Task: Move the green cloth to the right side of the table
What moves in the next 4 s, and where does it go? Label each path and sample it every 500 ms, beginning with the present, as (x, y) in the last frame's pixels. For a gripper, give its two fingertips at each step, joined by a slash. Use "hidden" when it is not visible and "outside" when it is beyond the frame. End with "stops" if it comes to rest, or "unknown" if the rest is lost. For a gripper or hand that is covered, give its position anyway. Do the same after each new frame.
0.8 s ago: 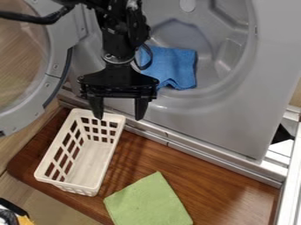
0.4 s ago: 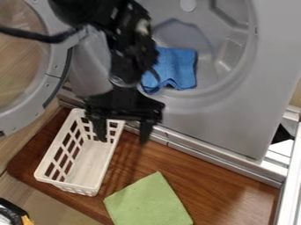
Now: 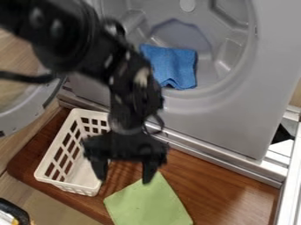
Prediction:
green cloth: (148, 206) (148, 206) (152, 205) (161, 205) (170, 204) (195, 201) (221, 197) (225, 198) (226, 198)
black robot gripper: (103, 181)/(146, 184) (115, 204)/(155, 207) (126, 217)/(164, 219) (135, 214)/(172, 216) (145, 211)/(179, 212) (171, 205)/(206, 207) (198, 199)/(232, 202) (206, 195)/(244, 199) (203, 171)/(245, 175)

